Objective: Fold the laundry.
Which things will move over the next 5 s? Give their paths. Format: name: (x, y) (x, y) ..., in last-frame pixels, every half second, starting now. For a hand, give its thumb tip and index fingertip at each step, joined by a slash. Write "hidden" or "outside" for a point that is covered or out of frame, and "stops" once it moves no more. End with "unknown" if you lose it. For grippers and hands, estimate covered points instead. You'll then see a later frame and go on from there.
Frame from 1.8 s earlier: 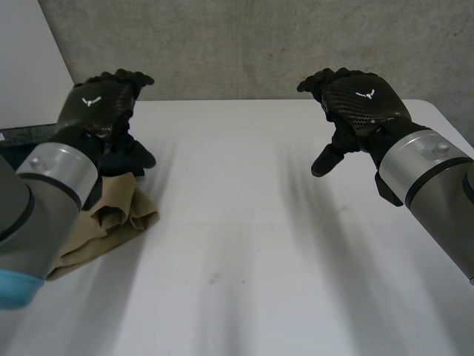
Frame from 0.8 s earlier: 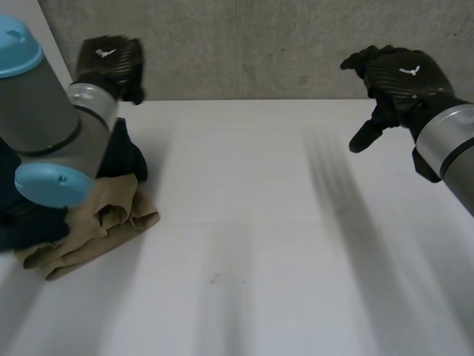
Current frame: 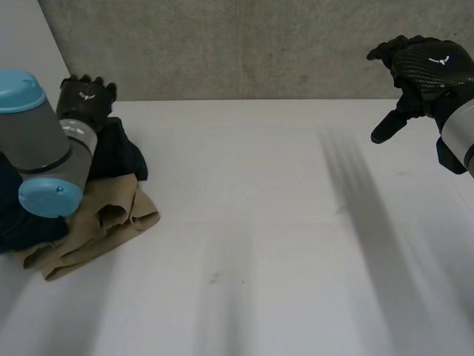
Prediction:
dark navy shorts: (63, 183) (63, 183) (63, 183) (69, 177) (96, 147) (132, 131) (202, 171) (259, 204) (267, 204) (273, 204) (273, 204)
khaki shorts: (76, 206) (76, 206) (76, 206) (76, 206) (76, 206) (76, 206) (76, 206) (76, 206) (76, 206) (73, 205) (50, 206)
left robot hand: (106, 132)/(113, 88) (83, 139)/(90, 119) (94, 139)/(105, 107) (109, 129)/(123, 91) (144, 86)/(156, 59) (170, 64)/(180, 42) (160, 122)/(171, 85) (150, 174)/(163, 126) (142, 199)/(153, 155) (127, 218)/(136, 178) (81, 222)/(90, 191)
right robot hand: (376, 139)/(369, 57) (375, 140)/(368, 59) (383, 130)/(377, 47) (390, 123)/(384, 39) (390, 126)/(383, 44) (381, 140)/(373, 61) (337, 194)/(323, 124) (306, 235)/(287, 176) (323, 226)/(310, 183) (338, 217)/(328, 188) (342, 214)/(329, 184)

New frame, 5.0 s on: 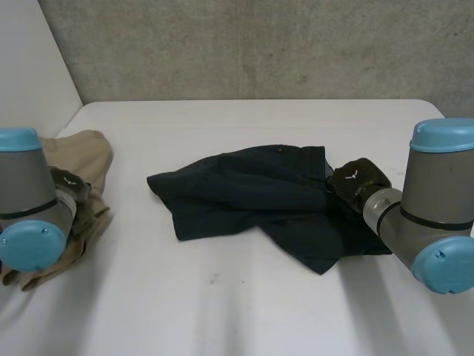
dark navy shorts: (273, 204) (273, 204) (283, 203) (258, 188) (232, 200) (216, 214) (226, 196) (260, 147) (270, 152) (280, 211) (280, 217)
khaki shorts: (50, 206) (44, 205) (61, 206) stops
left robot hand: (81, 222)/(90, 191) (61, 199)/(72, 167) (188, 185)/(206, 136) (191, 124)/(204, 94) (195, 118)/(208, 93) (184, 149)/(202, 121) (163, 140)/(181, 111) outside (122, 22)/(144, 4) (223, 112)/(233, 42) (210, 167)/(215, 106)
right robot hand: (342, 214)/(329, 184) (347, 211)/(329, 179) (363, 191)/(343, 157) (421, 126)/(398, 90) (398, 152)/(367, 99) (304, 190)/(265, 133) (287, 150)/(259, 116) outside (385, 74)/(357, 48) (344, 123)/(334, 68) (347, 182)/(315, 122)

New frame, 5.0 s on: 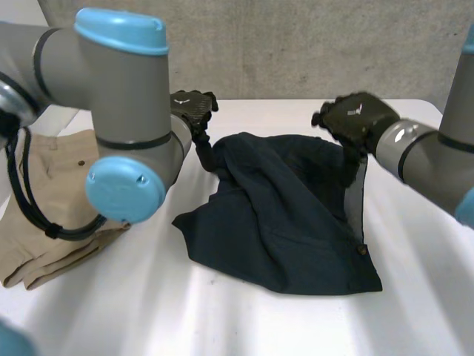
dark navy shorts: (280, 217) (280, 217) (283, 209) (286, 201) (289, 191) (289, 185) (284, 199) (279, 213) (278, 216) (278, 216) (275, 219)
left robot hand: (210, 167)/(215, 106) (192, 268)/(213, 209) (201, 261)/(220, 214) (212, 245)/(227, 210) (220, 214)/(232, 186) (212, 184)/(224, 151) (203, 193)/(218, 148) (194, 202)/(212, 145) (198, 207)/(214, 163) (201, 209)/(217, 176) (203, 206)/(216, 177)
right robot hand: (347, 182)/(315, 122) (364, 288)/(328, 225) (359, 276)/(334, 234) (358, 258)/(339, 227) (364, 230)/(344, 198) (366, 207)/(348, 173) (361, 202)/(338, 155) (356, 197)/(329, 136) (340, 225)/(315, 176) (347, 221)/(322, 175) (346, 218)/(324, 186)

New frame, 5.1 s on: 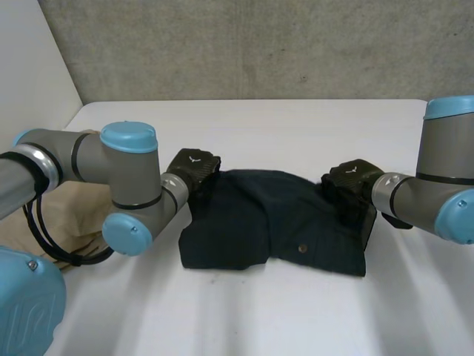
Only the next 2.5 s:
dark navy shorts: (274, 220) (274, 97) (277, 109) (285, 198) (304, 234) (304, 234)
left robot hand: (203, 205)/(216, 177) outside outside (166, 252)/(186, 206) (189, 265)/(215, 198) (233, 181)/(254, 132)
right robot hand: (345, 218)/(324, 190) outside outside (380, 238)/(361, 215) (402, 293)/(380, 268) (396, 293)/(372, 268)

